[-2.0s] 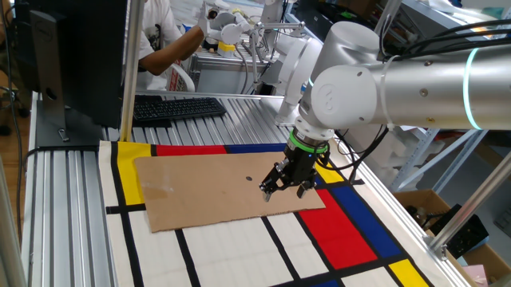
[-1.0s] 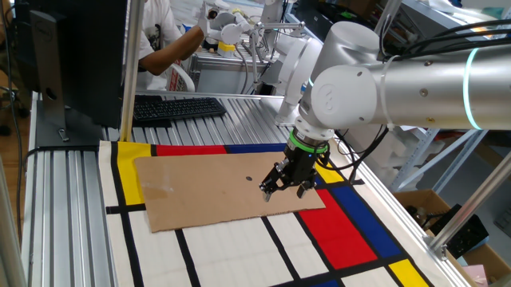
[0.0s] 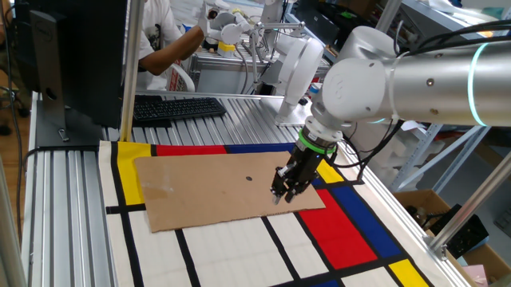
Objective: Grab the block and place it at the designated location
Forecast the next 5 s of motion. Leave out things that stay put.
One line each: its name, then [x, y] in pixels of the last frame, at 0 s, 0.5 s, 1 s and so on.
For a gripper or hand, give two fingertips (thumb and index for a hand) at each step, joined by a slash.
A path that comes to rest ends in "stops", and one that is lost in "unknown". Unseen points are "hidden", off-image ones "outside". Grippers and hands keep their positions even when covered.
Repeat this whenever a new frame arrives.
operator's gloved hand: [209, 15]/[214, 10] [209, 16]/[214, 11] [209, 16]/[214, 11] [210, 16]/[215, 11] [213, 14]/[218, 10] [217, 13]/[222, 8] [220, 12]/[226, 7] [223, 13]/[229, 8] stops
gripper: [271, 203]/[289, 201] [278, 204]/[281, 203] [280, 203]/[280, 203] [279, 199]/[279, 199] [277, 180]/[277, 180] [281, 163]/[281, 163] [291, 152]/[291, 152] [300, 150]/[300, 150] [302, 153]/[302, 153] stops

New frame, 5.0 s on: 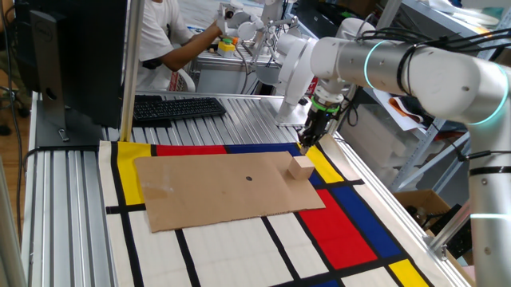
operator's gloved hand: [226, 15]/[232, 10] [226, 15]/[232, 10] [223, 13]/[228, 9] [214, 10]/[219, 6] [209, 10]/[215, 6] [205, 11]/[211, 7] [203, 11]/[209, 7] [206, 13]/[212, 8] stops

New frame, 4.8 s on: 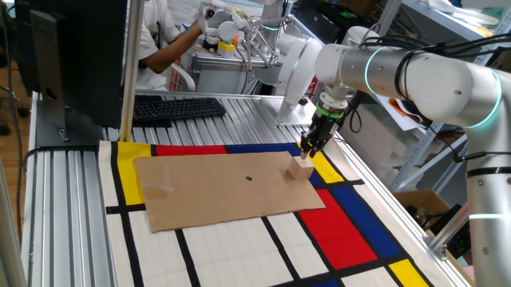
operator's gloved hand: [207, 14]/[212, 9] [207, 14]/[212, 9] [206, 15]/[212, 10] [205, 18]/[210, 13] [204, 20]/[210, 15] [204, 23]/[209, 19] [204, 26]/[209, 21] stops
gripper: [304, 158]/[308, 157] [300, 158]/[312, 156] [295, 158]/[316, 154] [294, 161]/[315, 157] [293, 164]/[314, 160] [292, 167]/[313, 163] [291, 169]/[312, 166] [291, 171]/[312, 167] stops

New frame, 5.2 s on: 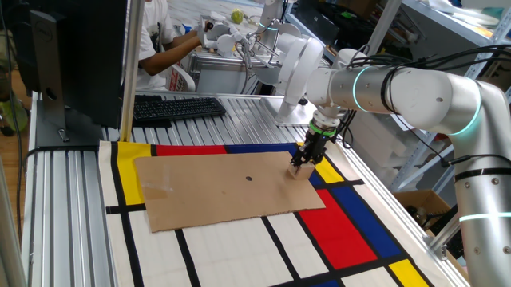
wooden block: [301, 167] [302, 168] [302, 167] [302, 166] [303, 164] [303, 162] [303, 162] [303, 162] [303, 161] [300, 161] [290, 159]
operator's gloved hand: [205, 27]/[211, 23] [205, 27]/[211, 23] [205, 26]/[211, 22] [205, 23]/[211, 19] [205, 22]/[211, 18] [205, 21]/[211, 17] [205, 20]/[211, 16] [205, 20]/[210, 16] [204, 20]/[209, 16] [202, 19]/[208, 15] [198, 19]/[203, 15]
gripper: [294, 172]/[310, 169] [296, 173]/[308, 171] [296, 173]/[307, 170] [296, 170]/[308, 168] [297, 169]/[309, 166] [296, 167]/[309, 166] [296, 166]/[309, 166] [295, 166]/[308, 166] [295, 166]/[308, 165] [289, 162]/[302, 162] [276, 160]/[290, 160]

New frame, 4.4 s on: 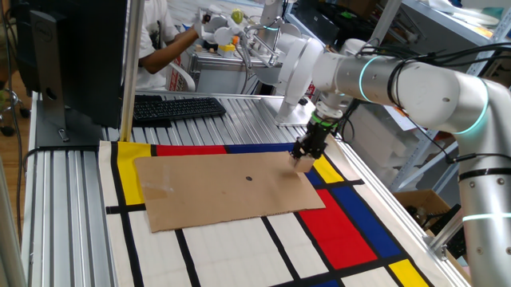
wooden block: [302, 161] [292, 160] [282, 158] [275, 157] [272, 161] [270, 164] [267, 166] stops
operator's gloved hand: [203, 19]/[208, 15] [199, 19]/[204, 15] [194, 19]/[200, 15] [191, 18]/[196, 14] [187, 21]/[193, 17] [185, 22]/[191, 18] [183, 22]/[188, 18] [182, 23]/[187, 19] [181, 23]/[187, 19] [188, 23]/[194, 19] [199, 23]/[205, 19]
gripper: [293, 165]/[306, 165] [282, 161]/[295, 161] [271, 160]/[285, 160] [264, 161]/[278, 161] [262, 164]/[276, 164] [259, 166]/[274, 167] [257, 169]/[272, 170] stops

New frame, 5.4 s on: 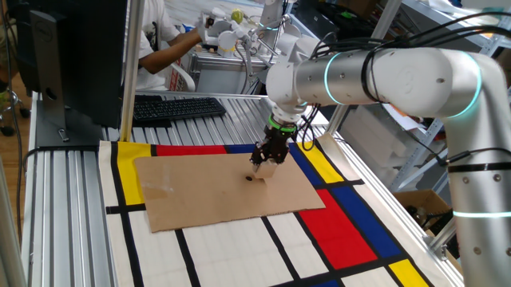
wooden block: [265, 168] [262, 168] [259, 169] [257, 169] [254, 169] [252, 170] stops
operator's gloved hand: [206, 22]/[212, 18] [204, 22]/[209, 18] [201, 22]/[207, 18] [200, 22]/[205, 18] [197, 23]/[203, 19] [196, 24]/[201, 20] [195, 25]/[201, 21] [195, 25]/[201, 21] [195, 26]/[200, 22] [195, 25]/[201, 21] [197, 20]/[203, 16]
gripper: [255, 171]/[270, 170] [256, 172]/[271, 171] [252, 171]/[267, 171] [248, 171]/[263, 171] [245, 173]/[261, 173] [243, 173]/[258, 173] [242, 174]/[258, 174] [241, 174]/[257, 174] [241, 175]/[257, 175] [240, 174]/[258, 174] [240, 171]/[261, 172]

